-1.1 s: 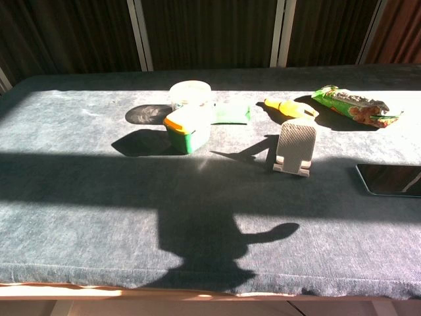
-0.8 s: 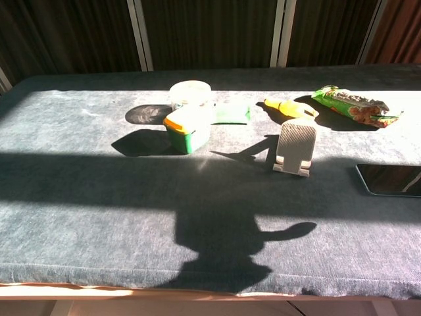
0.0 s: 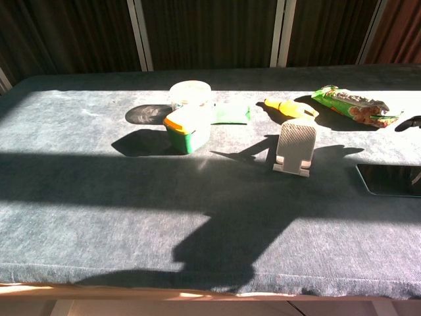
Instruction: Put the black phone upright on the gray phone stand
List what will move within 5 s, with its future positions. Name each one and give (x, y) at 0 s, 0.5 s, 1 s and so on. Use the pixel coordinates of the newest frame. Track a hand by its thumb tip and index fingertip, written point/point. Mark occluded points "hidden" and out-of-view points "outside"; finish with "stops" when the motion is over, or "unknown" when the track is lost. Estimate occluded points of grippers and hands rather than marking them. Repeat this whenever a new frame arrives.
black phone: (405, 180) (405, 180) (405, 180) (404, 180) (404, 180) (405, 179) (406, 179) (405, 176) (404, 168) (400, 121) (366, 59)
right robot hand: (420, 171)/(396, 130) (420, 199)/(383, 159) (413, 201)/(383, 165) (410, 201)/(383, 165) (407, 199)/(383, 165) (407, 200)/(385, 166) (407, 200)/(389, 166) (404, 196)/(389, 162) (402, 189)/(388, 153) (405, 145)/(383, 110) (382, 89)/(336, 70)

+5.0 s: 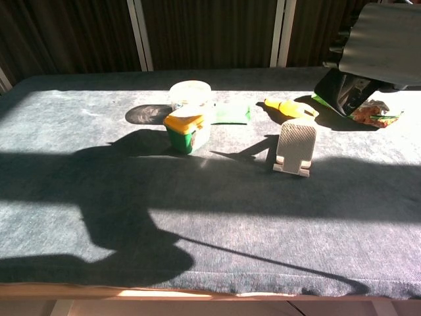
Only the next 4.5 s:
black phone: (366, 59) (333, 80) (318, 99) (318, 114) (314, 123) (310, 126) (309, 124) (306, 122) (301, 125) (295, 127)
right robot hand: (382, 89)/(336, 70) (349, 105)/(302, 93) (332, 120)/(285, 115) (334, 132)/(286, 130) (329, 139)/(281, 137) (328, 142)/(278, 140) (327, 139)/(263, 137) (325, 138)/(251, 136) (323, 138)/(249, 137) (320, 136)/(243, 126)

